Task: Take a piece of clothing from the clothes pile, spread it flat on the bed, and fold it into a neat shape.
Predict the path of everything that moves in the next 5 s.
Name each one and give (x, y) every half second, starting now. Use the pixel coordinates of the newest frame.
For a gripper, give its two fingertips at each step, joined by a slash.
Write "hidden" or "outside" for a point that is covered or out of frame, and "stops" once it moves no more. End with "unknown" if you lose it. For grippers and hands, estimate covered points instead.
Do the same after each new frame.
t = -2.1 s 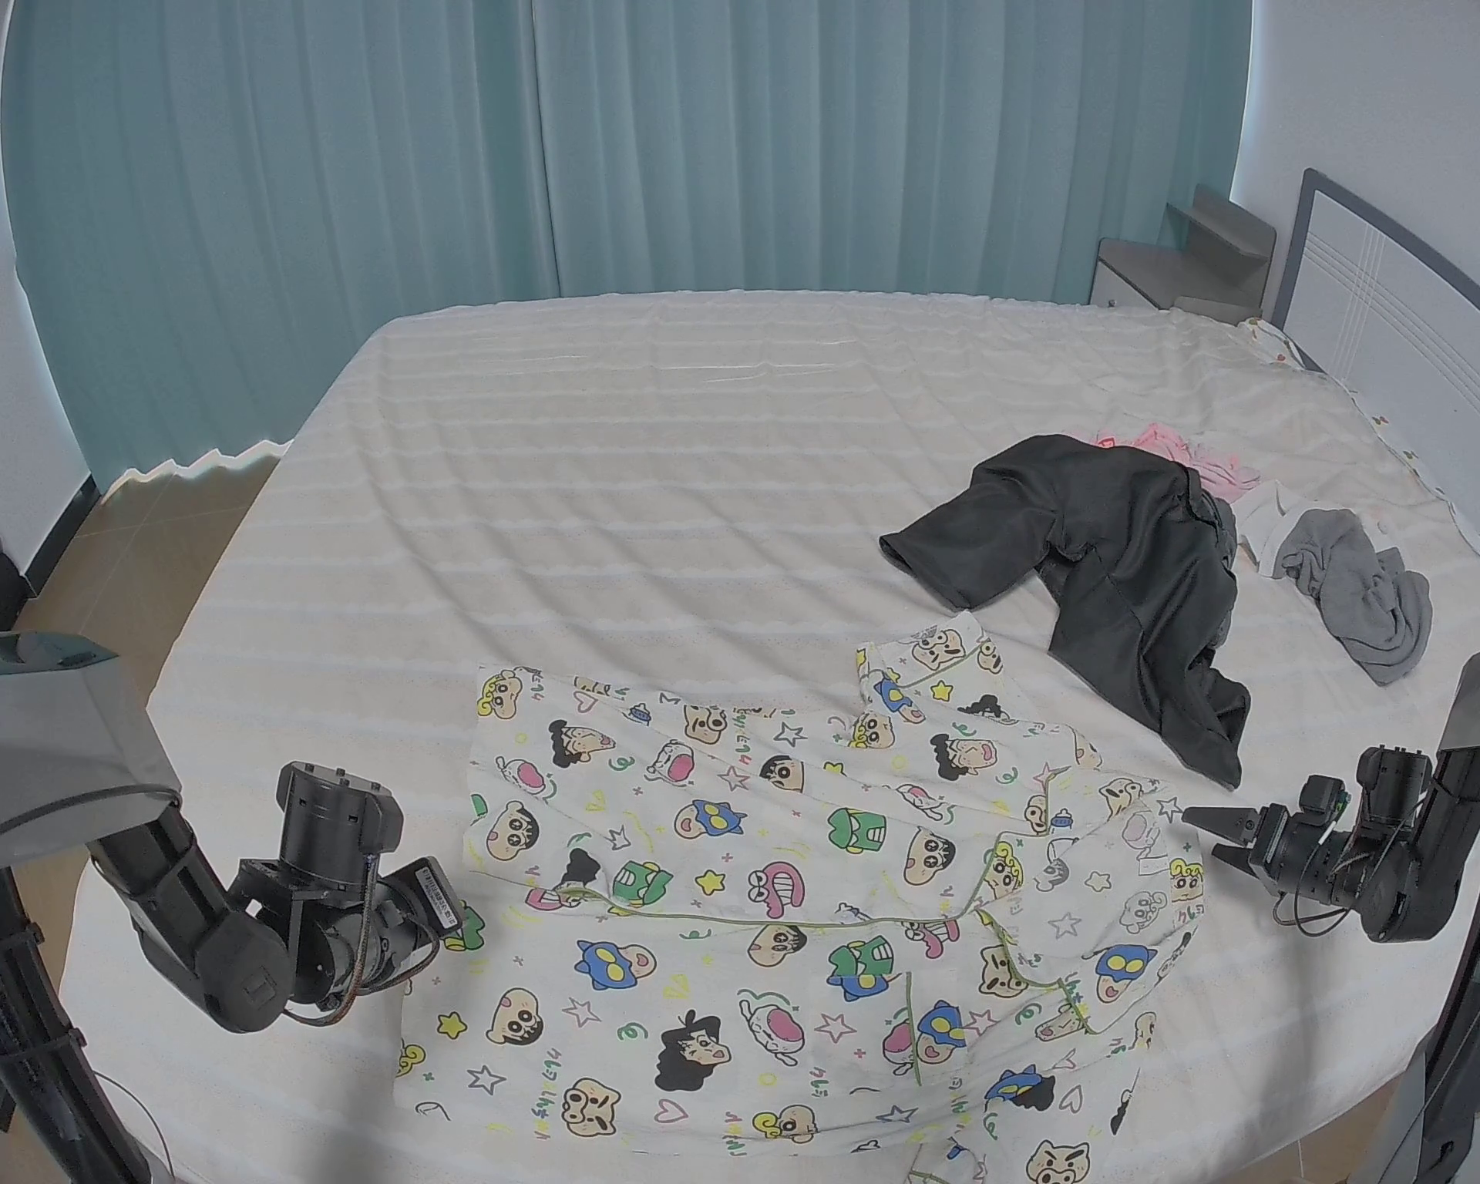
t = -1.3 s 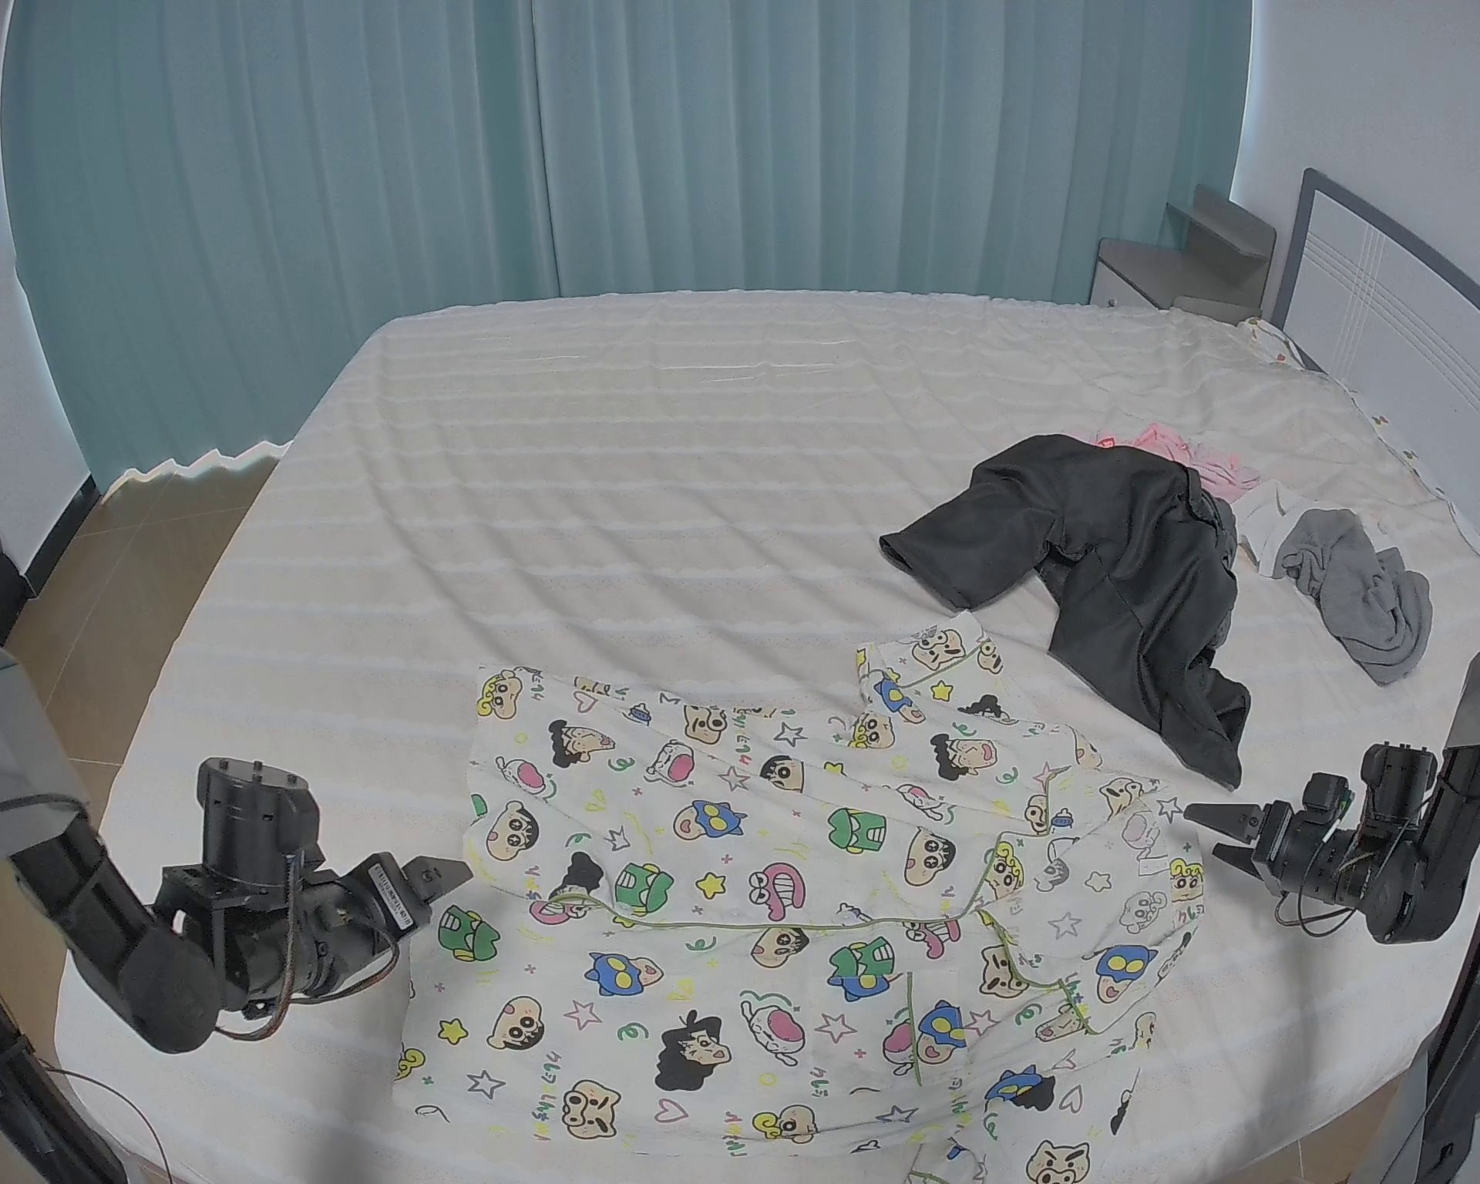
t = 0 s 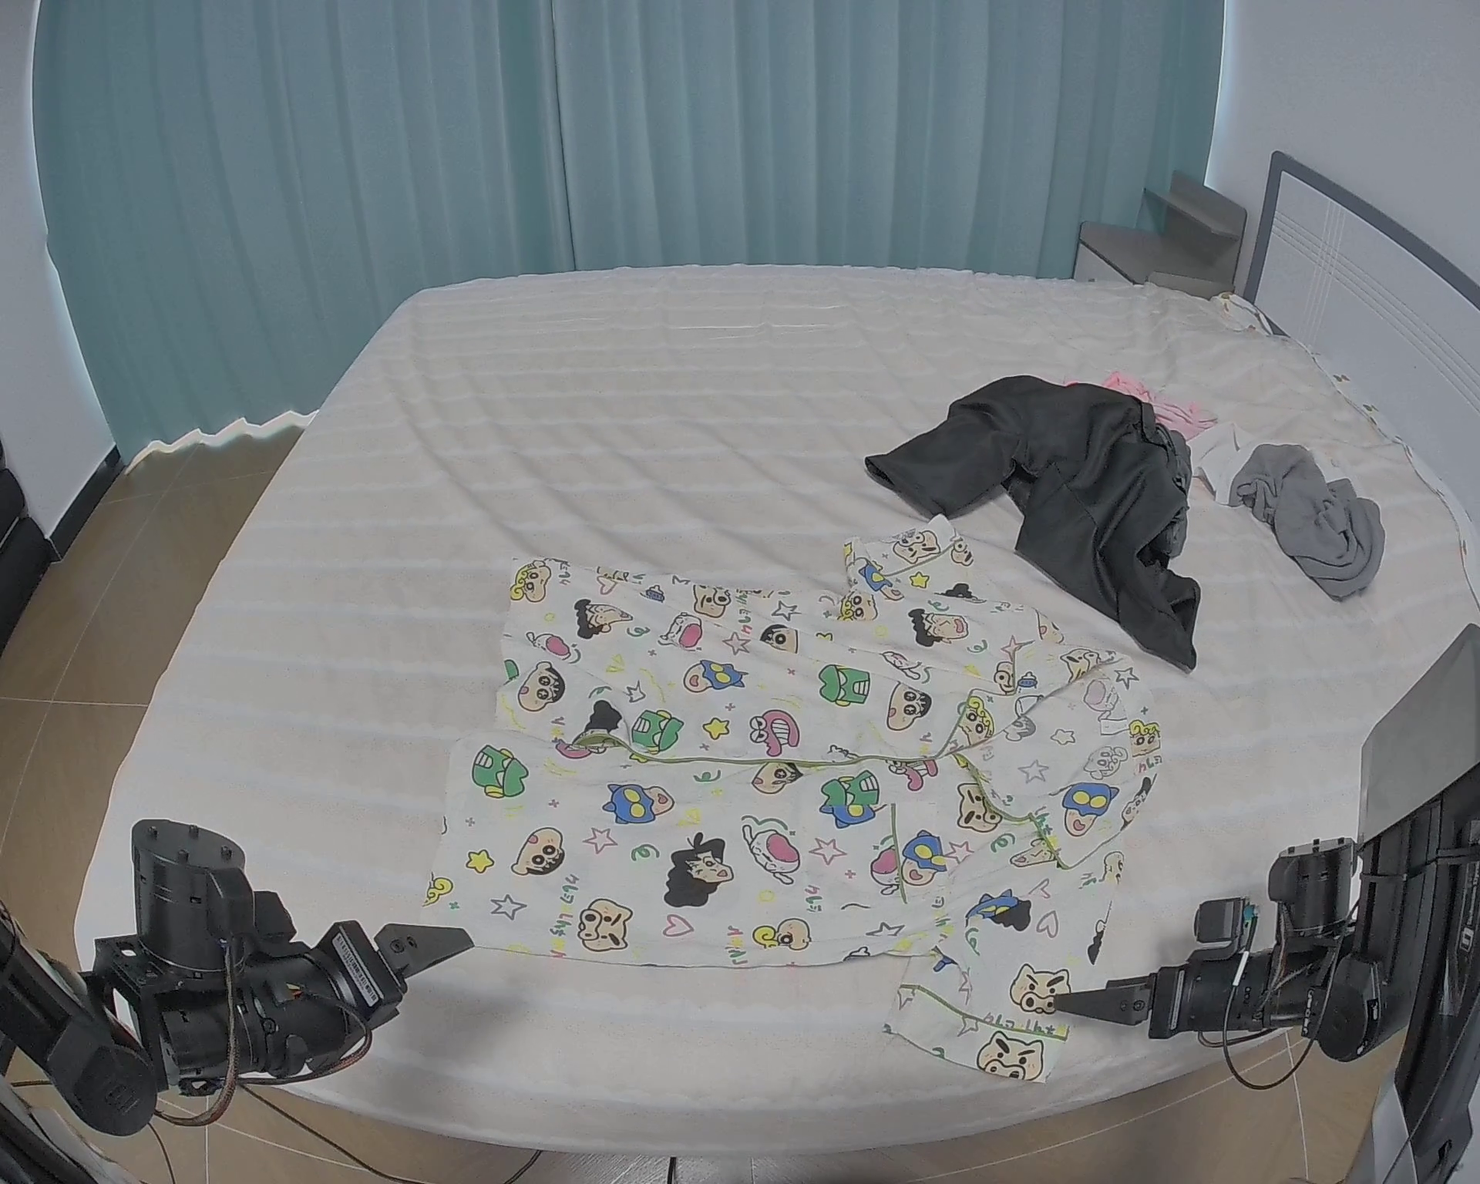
robot's left gripper: (394, 1006)/(462, 939) (395, 1006)/(463, 939) (395, 1005)/(463, 939) (394, 1003)/(462, 936) (397, 1009)/(467, 943) (409, 1019)/(481, 955) (413, 975)/(491, 911) (435, 947)/(512, 883) (440, 931)/(512, 870) (471, 920)/(475, 917) (460, 960)/(464, 957)
robot's right gripper: (1059, 991)/(1111, 977) (1019, 1024)/(1075, 1012) (1002, 1028)/(1064, 1021) (1035, 1027)/(1039, 1027) (1061, 1044)/(1064, 1043) (1092, 1054)/(1096, 1052) (1094, 1054)/(1098, 1053) (1091, 1056)/(1094, 1054) (1090, 1056)/(1093, 1055) (1089, 1045)/(1092, 1044) (1111, 1077)/(1115, 1076)

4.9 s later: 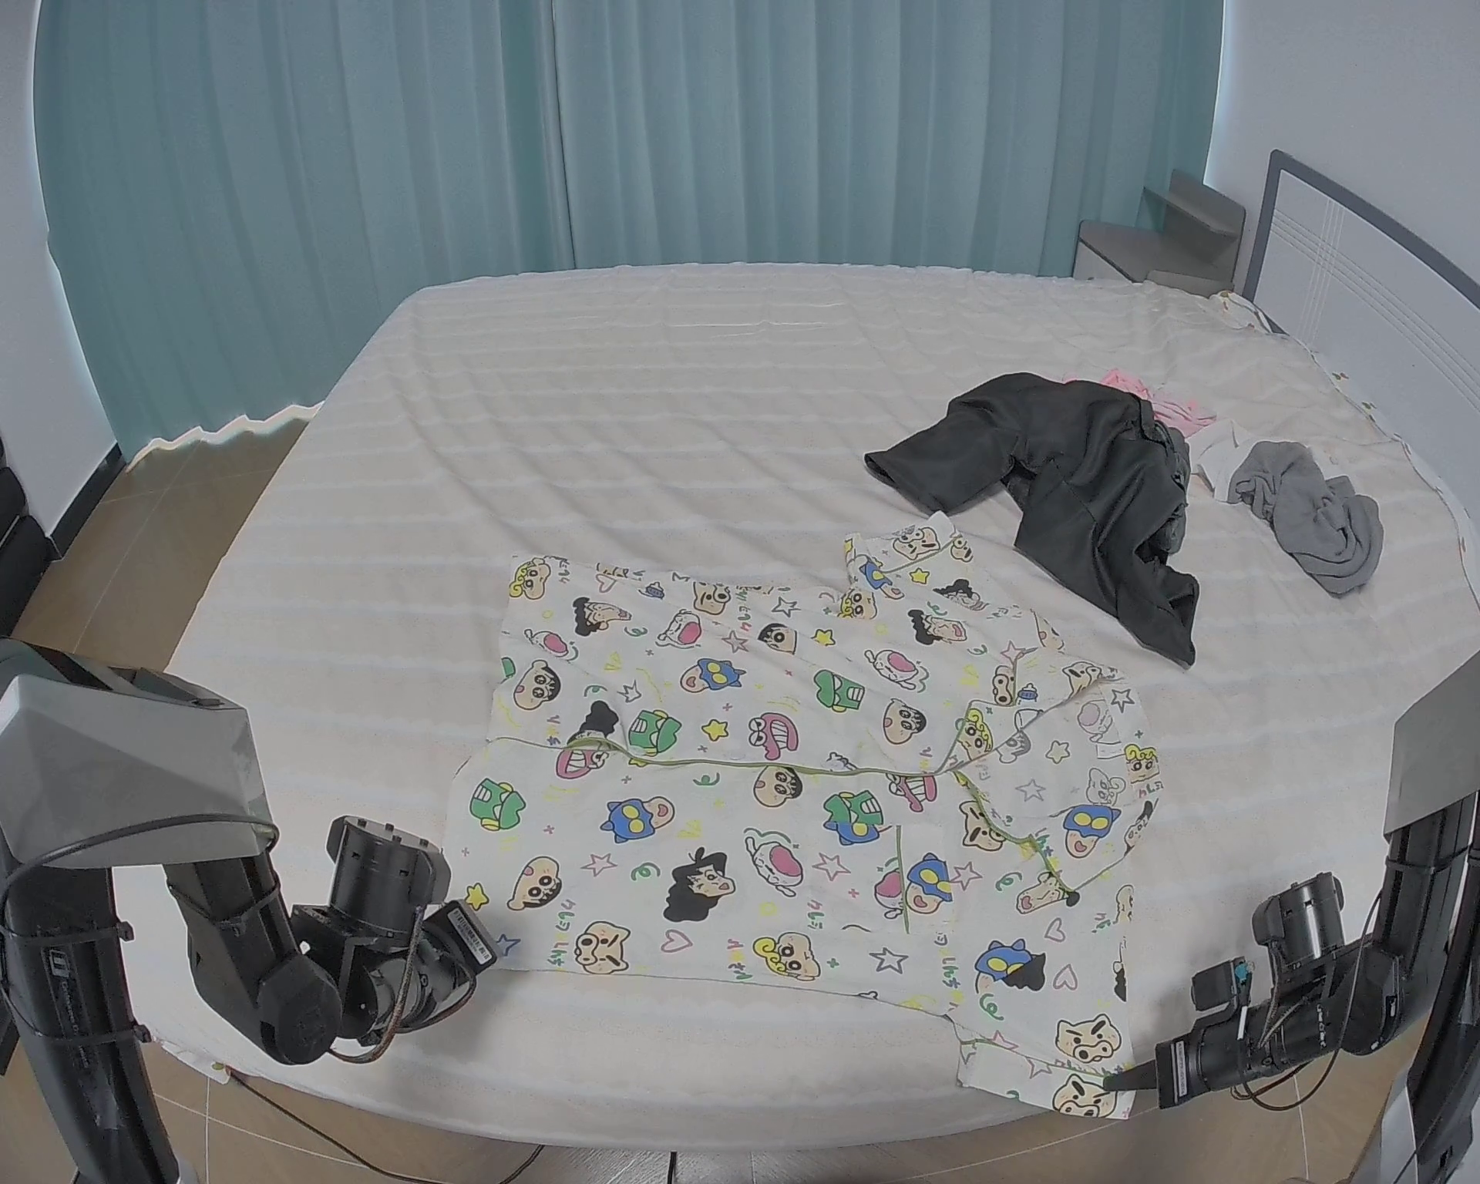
white cartoon-print pajama shirt: (812, 793) (807, 808) (800, 821) (798, 833) (798, 837) (799, 826) (800, 814) (802, 782) (799, 774) (796, 767) (793, 760)
robot's left gripper: (466, 946)/(470, 944) (454, 1002)/(458, 999) (449, 1039)/(453, 1037) (440, 1061)/(445, 1059) (434, 1061)/(438, 1059) (435, 1041)/(440, 1038) (440, 956)/(444, 954) (446, 844)/(450, 841) (464, 792)/(468, 788) (460, 796)/(494, 761) (433, 811)/(505, 736)
robot's right gripper: (1108, 1079)/(1111, 1077) (1116, 1080)/(1119, 1079) (1120, 1093)/(1123, 1091) (1121, 1098)/(1124, 1097) (1129, 1116)/(1133, 1114) (1128, 1092)/(1132, 1090) (1148, 990)/(1151, 989) (1148, 882)/(1151, 882) (1127, 789)/(1129, 790) (1114, 761)/(1116, 762) (1112, 751)/(1114, 753)

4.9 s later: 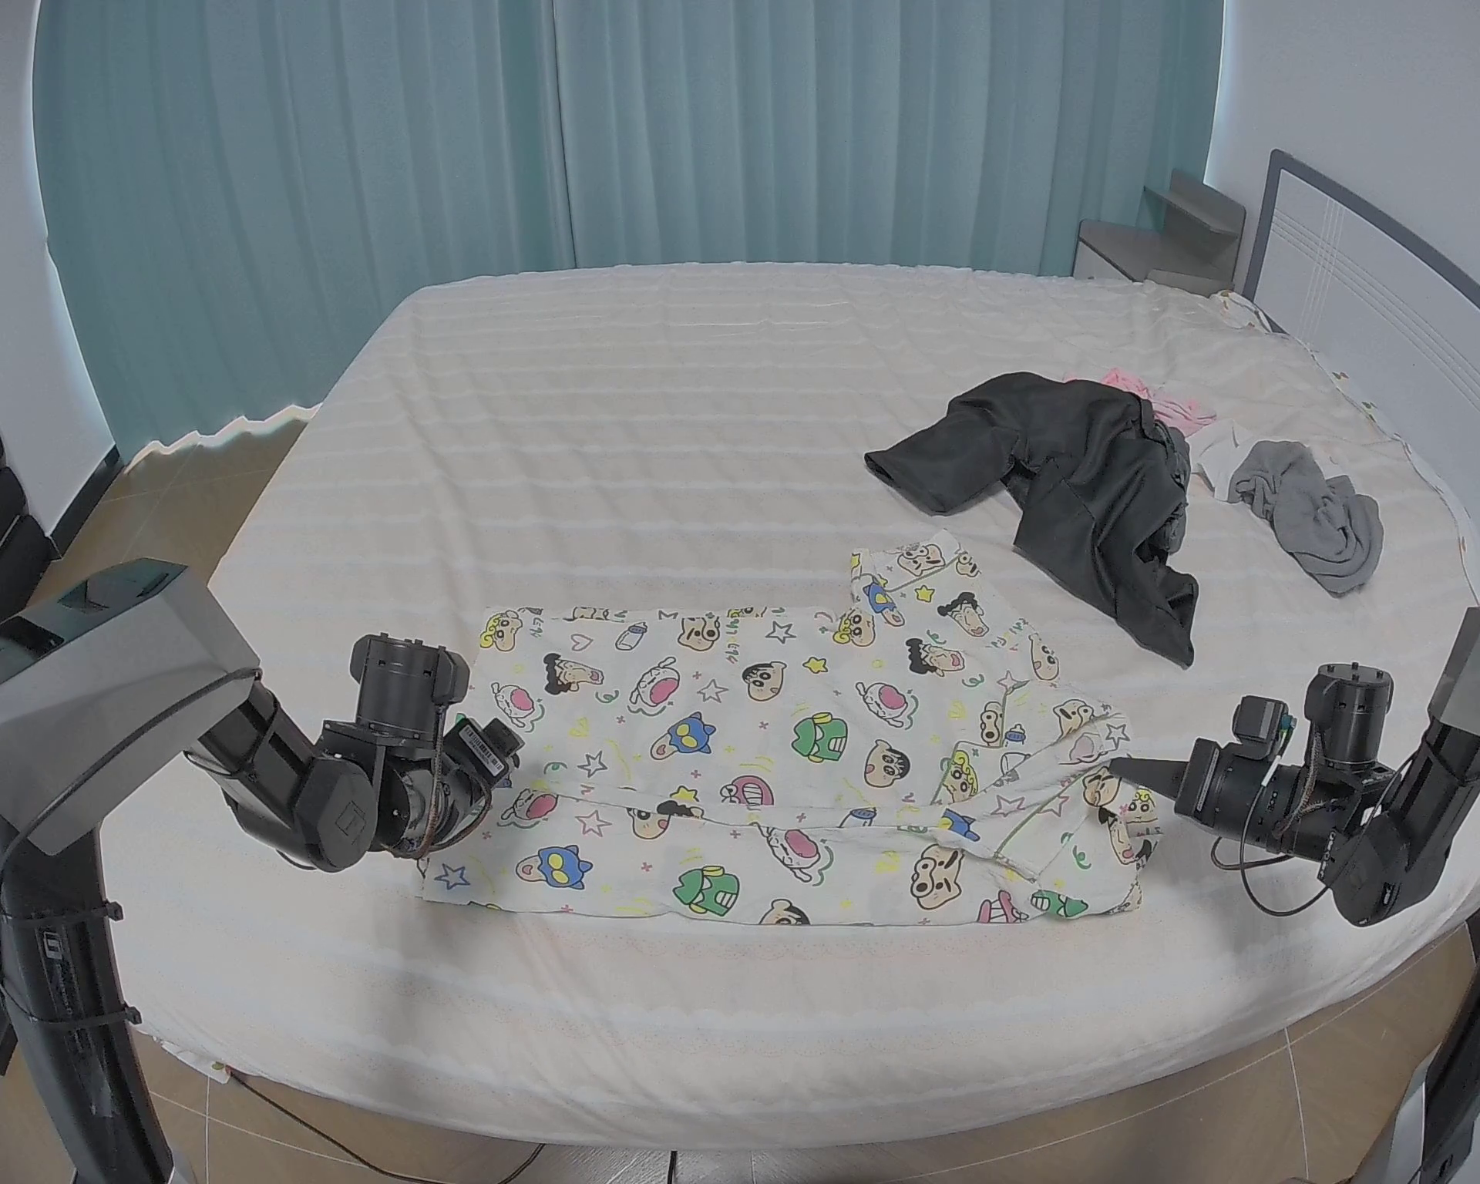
robot's left gripper: (437, 813)/(510, 739) (396, 824)/(463, 743) (370, 832)/(425, 743) (363, 842)/(407, 746) (352, 854)/(389, 755) (352, 856)/(385, 756) (387, 905)/(408, 800) (384, 917)/(403, 811) stops
robot's right gripper: (1113, 754)/(1115, 755) (1108, 733)/(1111, 734) (1086, 724)/(1088, 726) (1089, 712)/(1091, 714) (1079, 716)/(1098, 730) (1101, 679)/(1146, 730) (1057, 714)/(1097, 794) (1033, 762)/(1074, 836) (1024, 781)/(1066, 852) (1020, 761)/(1061, 836) (1010, 763)/(1051, 836)

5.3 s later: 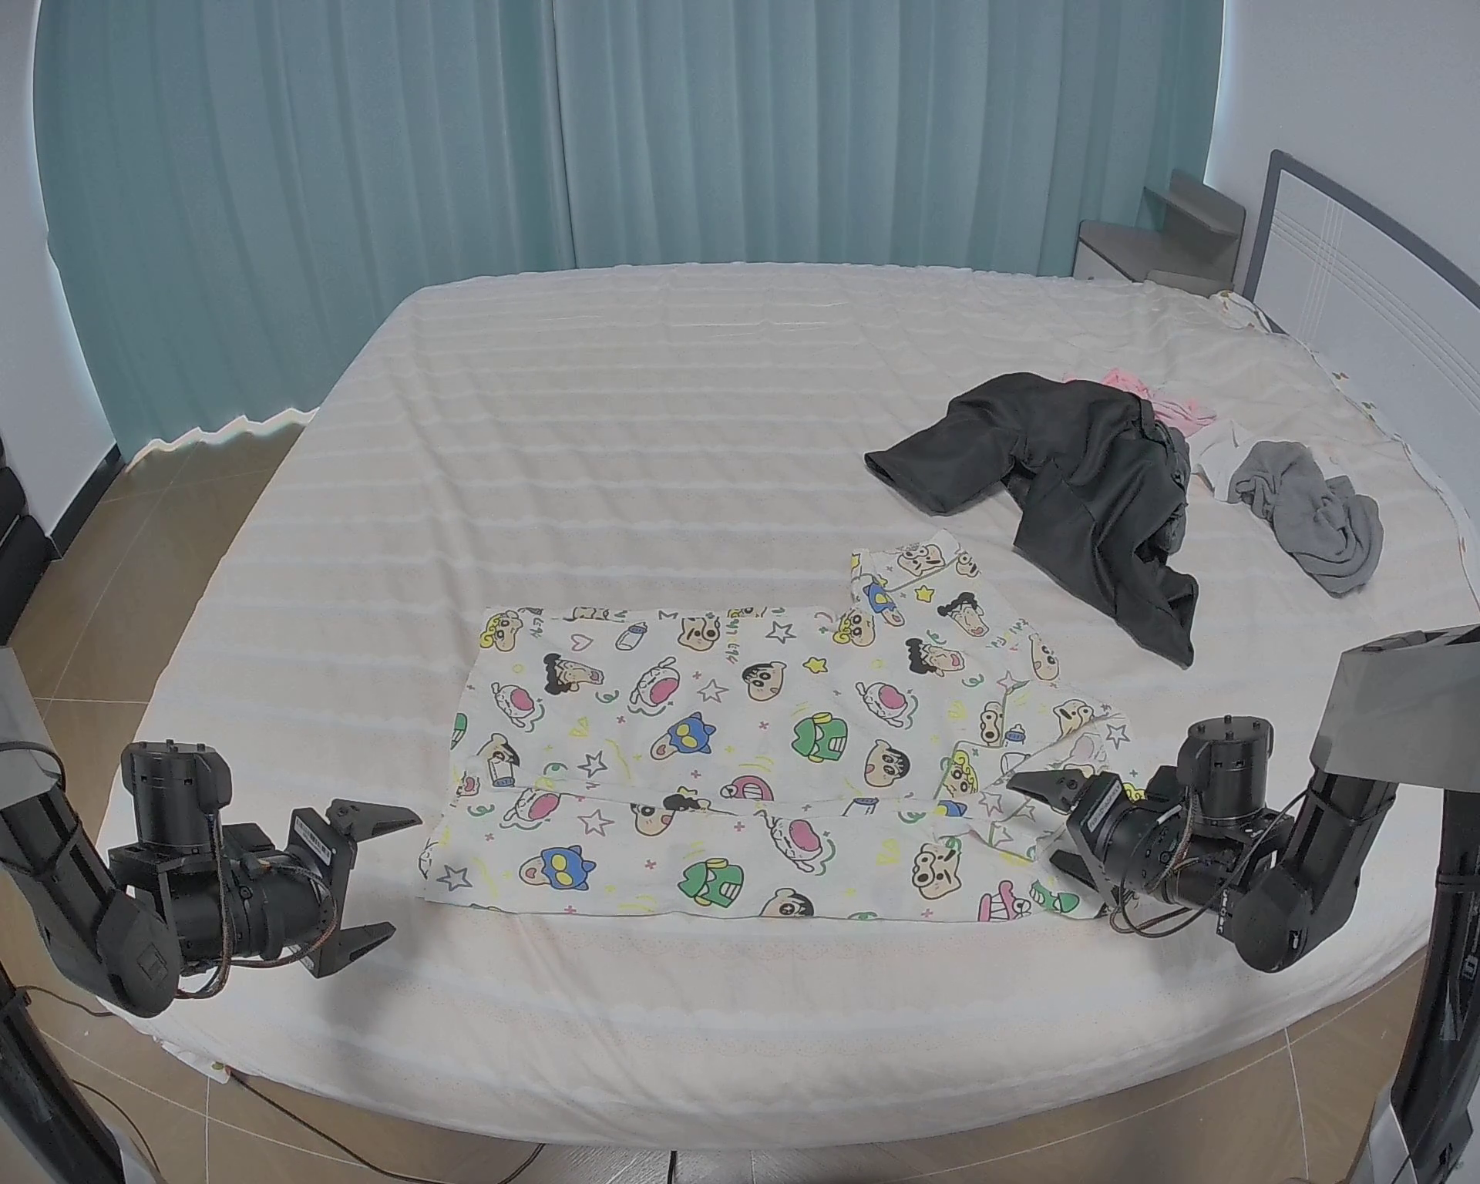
robot's right gripper: (1013, 771)/(1054, 843) (1013, 757)/(1046, 829) (1014, 777)/(1042, 836) (1034, 805)/(1035, 808) (1026, 799)/(1028, 802) (1026, 810)/(1028, 813) (1015, 876)/(1017, 879) (975, 838)/(1037, 905) (1057, 830)/(1110, 893) (1076, 780)/(1125, 828) (1044, 769)/(1104, 793)

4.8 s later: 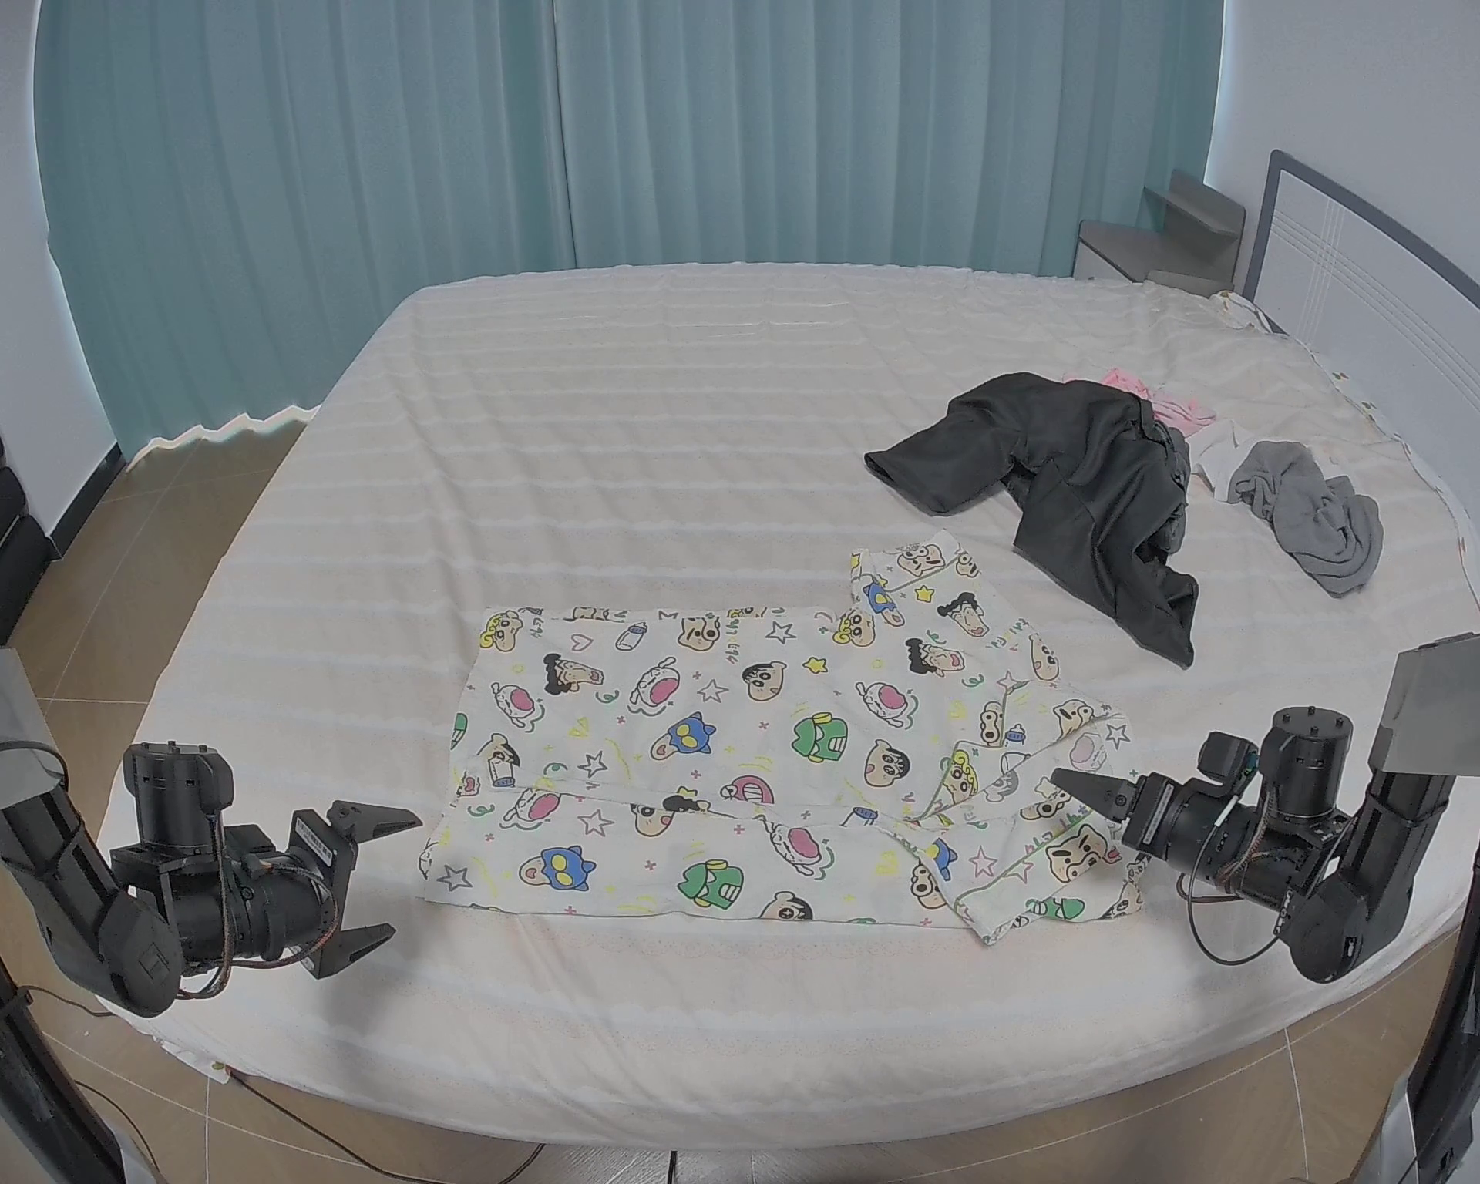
robot's right gripper: (1057, 765)/(1115, 790) (1053, 771)/(1088, 783) (1087, 804)/(1089, 805) (1105, 855)/(1107, 856) (1084, 881)/(1136, 900) (1029, 831)/(1094, 845) (862, 799)/(941, 832) (794, 847)/(884, 876) (794, 803)/(886, 834) (798, 762)/(892, 791) (802, 762)/(895, 792)

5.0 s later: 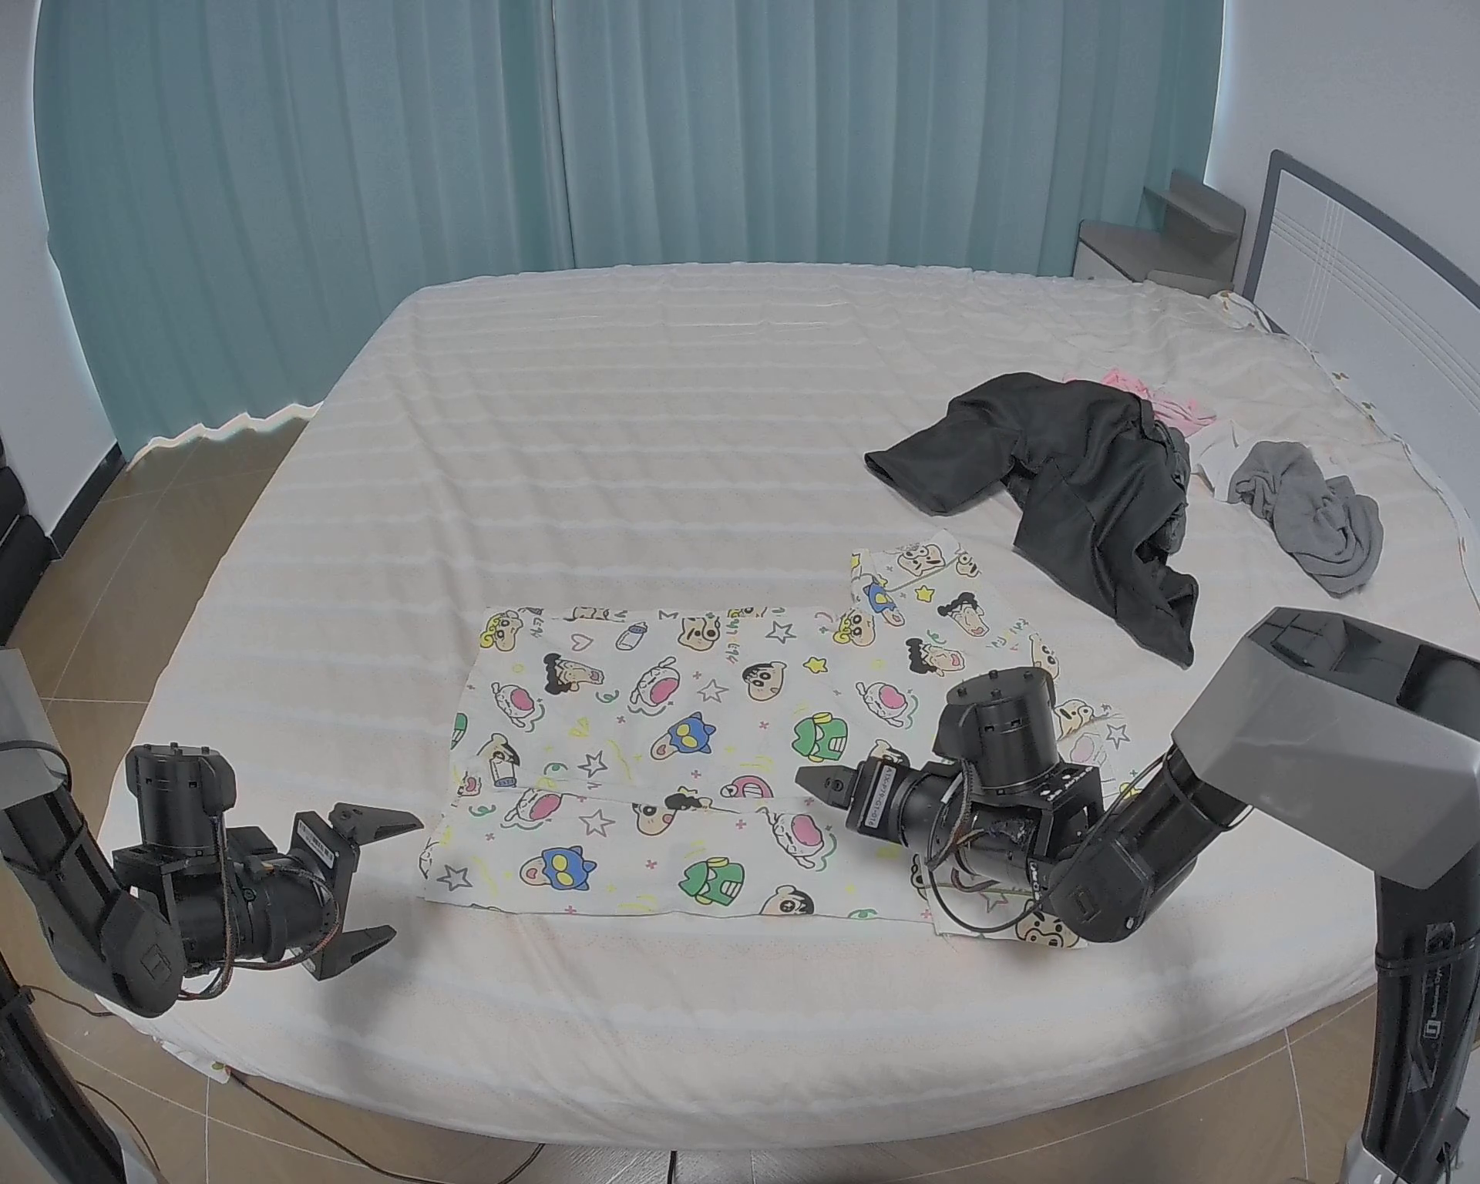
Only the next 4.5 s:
white cartoon-print pajama shirt: (798, 761) (798, 767) (798, 772) (801, 798) (805, 838) (807, 870) (807, 870) (807, 871) (807, 878) (808, 895)
robot's left gripper: (388, 924)/(409, 821) (385, 916)/(407, 814) (392, 923)/(419, 827) (390, 923)/(417, 826) (390, 923)/(418, 827) (389, 905)/(416, 810) (383, 775)/(441, 716) (412, 725)/(484, 692) (430, 751)/(501, 713) (426, 751)/(502, 726)
robot's right gripper: (802, 762)/(895, 792) (825, 807)/(920, 839) (952, 729)/(1034, 780) (979, 713)/(1060, 763) (982, 712)/(1063, 762) (994, 705)/(1074, 757) (1022, 695)/(1093, 748) (1019, 708)/(1091, 758) (1015, 718)/(1088, 766) (1015, 720)/(1088, 767)

